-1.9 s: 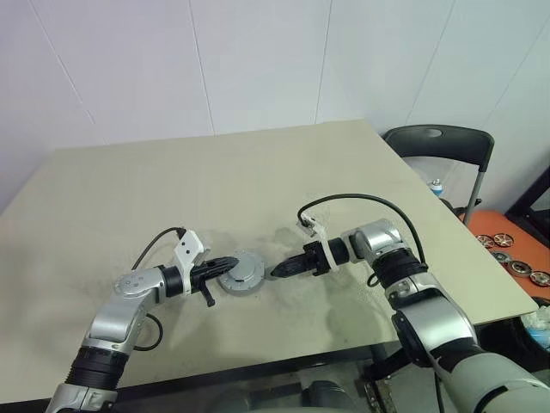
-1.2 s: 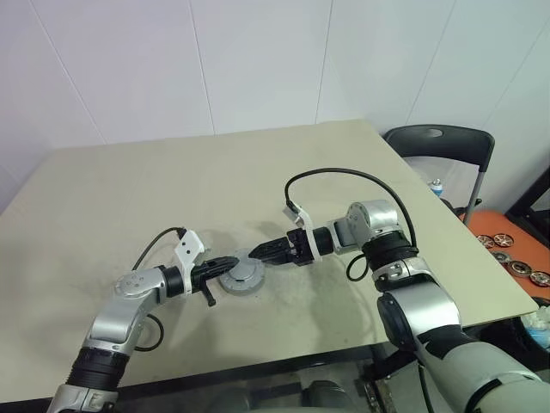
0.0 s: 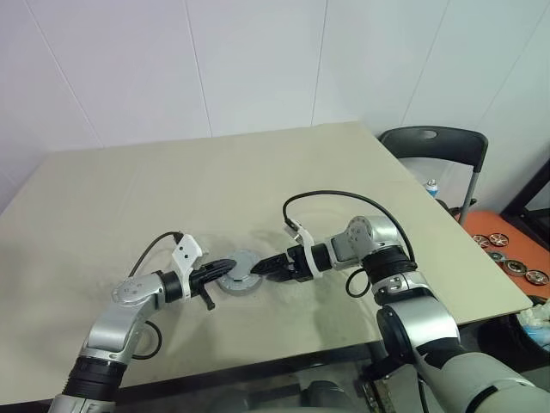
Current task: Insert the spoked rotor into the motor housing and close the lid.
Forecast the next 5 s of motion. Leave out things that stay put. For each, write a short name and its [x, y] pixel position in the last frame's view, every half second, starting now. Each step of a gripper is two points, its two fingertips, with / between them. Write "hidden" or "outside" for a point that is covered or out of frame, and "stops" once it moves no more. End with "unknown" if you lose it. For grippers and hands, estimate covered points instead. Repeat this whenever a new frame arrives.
gray round motor housing with lid: [239, 273] [235, 273] [234, 272] [233, 271] [230, 267] [226, 265] [225, 264] [224, 262] [222, 246] [218, 221] [216, 214]
left gripper: [236, 262]/[231, 267] [222, 269]/[218, 273] [211, 271]/[208, 275] [211, 267]/[209, 272] [208, 264]/[206, 269] [205, 265]/[203, 270] [205, 266]/[203, 271] [194, 259]/[192, 265] [181, 247]/[178, 253] [178, 238]/[170, 243] [189, 228]/[178, 234]
right gripper: [250, 272]/[265, 277] [242, 272]/[259, 278] [238, 269]/[255, 277] [235, 267]/[254, 276] [230, 265]/[249, 273] [234, 260]/[245, 265] [235, 258]/[244, 263] [235, 256]/[243, 264] [234, 242]/[240, 253] [230, 218]/[237, 231] [228, 211]/[235, 226]

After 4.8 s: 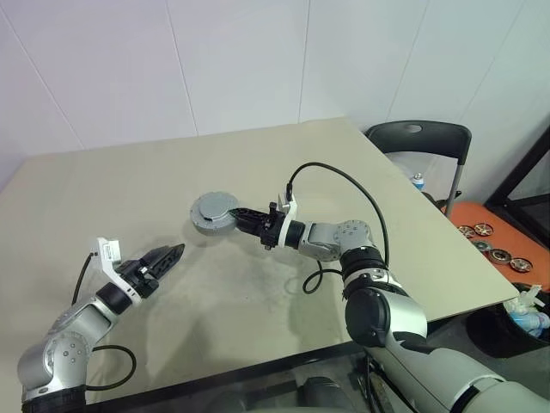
left gripper: [185, 244]/[170, 246] [196, 205]/[190, 216] [178, 194]/[174, 212] [195, 208]/[193, 223] [204, 204]/[200, 220] [217, 204]/[212, 224] [216, 198]/[211, 219] [209, 195]/[206, 218] [228, 195]/[224, 218] [222, 194]/[221, 214] [213, 192]/[211, 213]

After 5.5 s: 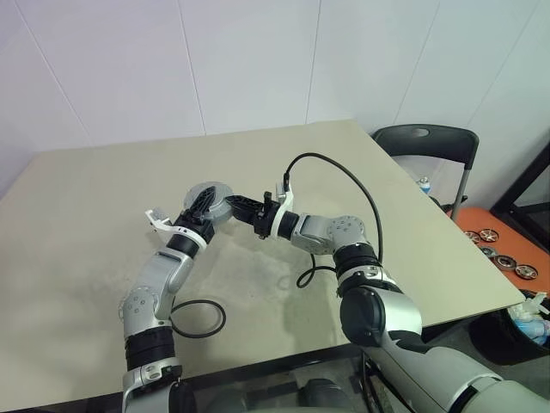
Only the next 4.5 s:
gray round motor housing with lid: [209, 204] [205, 202] [174, 197] [127, 221] [76, 261] [70, 264] [62, 271] [63, 272] [55, 280] [58, 277]
left gripper: [214, 186]/[211, 207] [210, 184]/[207, 206] [177, 179]/[176, 200] [132, 203]/[133, 222] [82, 242]/[84, 258] [82, 240]/[84, 261] [58, 239]/[57, 259] [18, 224]/[12, 239] [144, 240]/[131, 236] [187, 250]/[177, 226]
right gripper: [223, 198]/[230, 214] [218, 201]/[227, 216] [228, 214]/[235, 227] [229, 220]/[238, 232] [229, 227]/[238, 238] [232, 229]/[241, 240] [229, 232]/[238, 243] [222, 234]/[231, 243] [232, 235]/[238, 230] [242, 247]/[241, 226]

